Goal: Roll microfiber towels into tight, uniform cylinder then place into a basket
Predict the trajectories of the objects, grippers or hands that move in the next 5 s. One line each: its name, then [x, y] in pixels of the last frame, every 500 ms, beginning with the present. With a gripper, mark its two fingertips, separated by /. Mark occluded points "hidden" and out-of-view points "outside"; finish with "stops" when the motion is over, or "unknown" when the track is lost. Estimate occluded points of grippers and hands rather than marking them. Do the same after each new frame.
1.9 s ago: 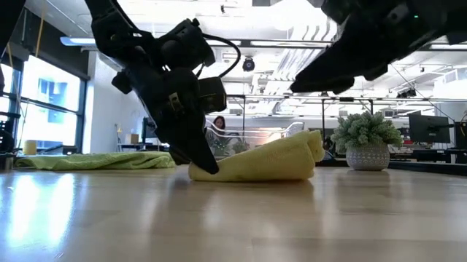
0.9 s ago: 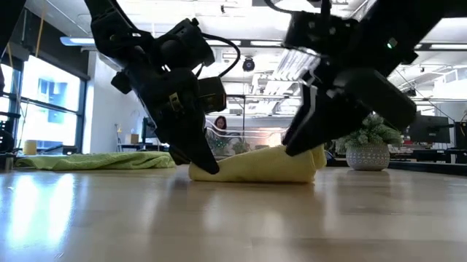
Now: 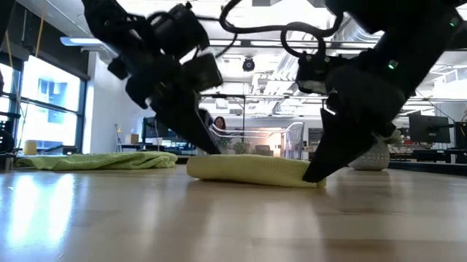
yellow towel: [255, 170] [247, 170] [249, 170] [249, 169] [247, 164] [253, 167] [253, 168] [247, 164] [224, 161] [212, 162] [210, 167]
left gripper: [217, 154]/[220, 153] [192, 154]/[207, 151] [205, 171]/[216, 162] [213, 175]/[216, 167] [209, 171]/[206, 167] [220, 170]/[215, 166] [220, 164]/[217, 160] [213, 148]/[214, 144] [193, 128]/[199, 125] [180, 126]/[195, 126] [180, 158]/[191, 151]
right gripper: [305, 180]/[310, 173] [296, 179]/[301, 172] [288, 172]/[302, 175] [289, 159]/[304, 162] [296, 118]/[296, 108] [292, 156]/[284, 143] [294, 178]/[291, 164] [290, 182]/[292, 174] [266, 180]/[270, 172] [257, 176]/[261, 169] [259, 170]/[262, 163]

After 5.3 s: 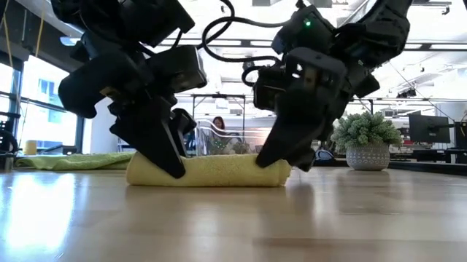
yellow towel: [208, 170] [208, 169] [207, 169] [205, 169] [202, 164] [200, 162] [202, 165] stops
left gripper: [180, 177]/[189, 166] [183, 176]/[189, 166] [185, 176]/[189, 167] [188, 175]/[190, 167] [181, 161]/[185, 154] [183, 126]/[187, 122] [197, 146]/[203, 140] [204, 171]/[210, 164] [206, 172]/[209, 166] stops
right gripper: [260, 166]/[263, 160] [264, 145]/[258, 141] [265, 136]/[253, 131] [258, 169]/[247, 156] [252, 180]/[250, 167] [247, 179]/[250, 170] [246, 176]/[249, 169] [242, 168]/[242, 161] [233, 157]/[230, 149] [226, 150]/[220, 142] [223, 163]/[221, 155]

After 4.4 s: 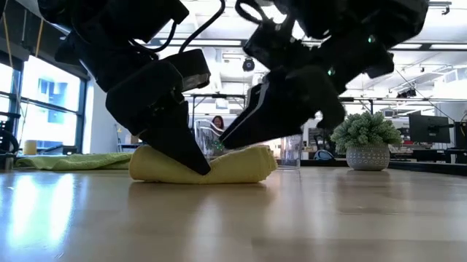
yellow towel: [203, 165] [203, 166] [202, 166] [209, 160] [227, 142] [244, 124] [251, 130] [243, 135] [239, 143] [243, 149] [250, 149]
left gripper: [207, 173]/[208, 168] [205, 171]/[206, 166] [203, 169]/[205, 165] [200, 159]/[202, 154] [195, 135]/[198, 131] [190, 111]/[194, 107] [190, 102]/[194, 98] [192, 107]/[196, 104] [188, 110]/[192, 107] [184, 112]/[189, 109] [182, 113]/[187, 110]
right gripper: [227, 148]/[220, 140] [224, 160]/[221, 152] [220, 172]/[221, 164] [224, 170]/[227, 163] [239, 146]/[243, 140] [254, 122]/[258, 118] [260, 124]/[265, 120] [251, 127]/[256, 124] [247, 135]/[251, 131] [251, 143]/[254, 138] [259, 143]/[261, 138]

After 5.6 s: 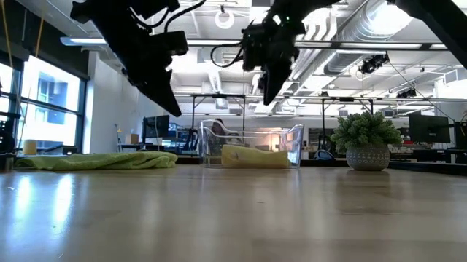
green towel: [96, 161] [96, 161] [97, 162] [100, 166] [118, 173] [147, 175] [147, 175] [147, 175] [152, 174] [178, 169] [202, 155]
left gripper: [177, 116]/[181, 114] [138, 139]/[141, 137] [127, 155]/[132, 154] [130, 166]/[139, 165] [166, 173]/[175, 171] [222, 106]/[226, 102] [198, 114]/[204, 110] [174, 122]/[180, 120] [158, 127]/[163, 125] [170, 114]/[175, 112] [218, 70]/[222, 64]
right gripper: [266, 105]/[264, 98] [271, 61]/[257, 54] outside outside outside [304, 65]/[298, 59] [266, 129]/[260, 124] [265, 150]/[260, 145] [267, 161]/[262, 155] [278, 133]/[275, 129] [284, 82]/[281, 77]

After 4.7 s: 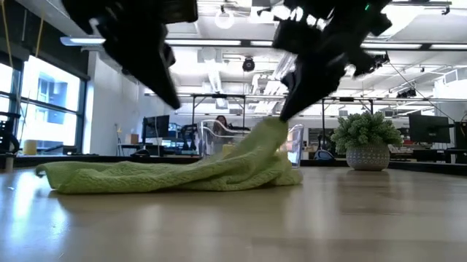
green towel: [188, 167] [212, 147] [212, 140] [207, 136] [206, 137] [209, 138] [207, 141] [204, 148] [206, 152] [206, 154] [209, 158]
left gripper: [175, 109]/[180, 106] [247, 44]/[251, 36] [259, 39]/[264, 32] [266, 13]/[270, 7] [268, 25]/[273, 18] [260, 37]/[269, 29] [236, 58]/[247, 43] [220, 100]/[228, 97] [201, 137]/[211, 131] [182, 137]/[200, 128] [156, 148]/[179, 138]
right gripper: [283, 122]/[279, 118] [285, 56]/[282, 50] [281, 37]/[277, 31] [276, 29]/[274, 21] [278, 34]/[276, 27] [279, 31]/[277, 25] [279, 51]/[276, 44] [277, 50]/[273, 44] [281, 57]/[277, 52] [301, 85]/[297, 81] [309, 92]/[306, 87]

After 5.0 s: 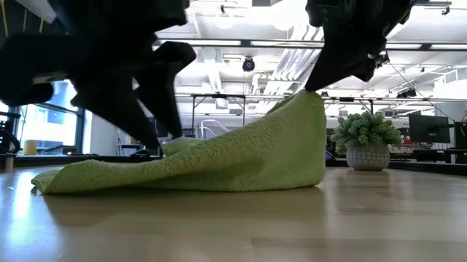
green towel: [209, 158] [213, 159] [217, 160] [217, 160] [215, 156] [194, 140] [141, 145] [146, 144] [146, 144] [140, 142] [139, 142]
left gripper: [156, 148]/[179, 138] [161, 158]/[194, 146] [195, 154]/[211, 135] [202, 153]/[207, 145] [186, 140]/[191, 135] [131, 73]/[137, 67] [56, 73]/[65, 66] [71, 66]/[79, 58] [74, 67]/[82, 59] [60, 63]/[69, 55] [58, 62]/[67, 54]
right gripper: [309, 92]/[306, 87] [311, 94]/[307, 90] [310, 96]/[307, 91] [311, 97]/[307, 92] [311, 95]/[307, 91] [311, 106]/[304, 102] [306, 152]/[293, 141] [255, 117]/[241, 106] [245, 159]/[228, 141] [248, 160]/[241, 153] [244, 160]/[240, 155]

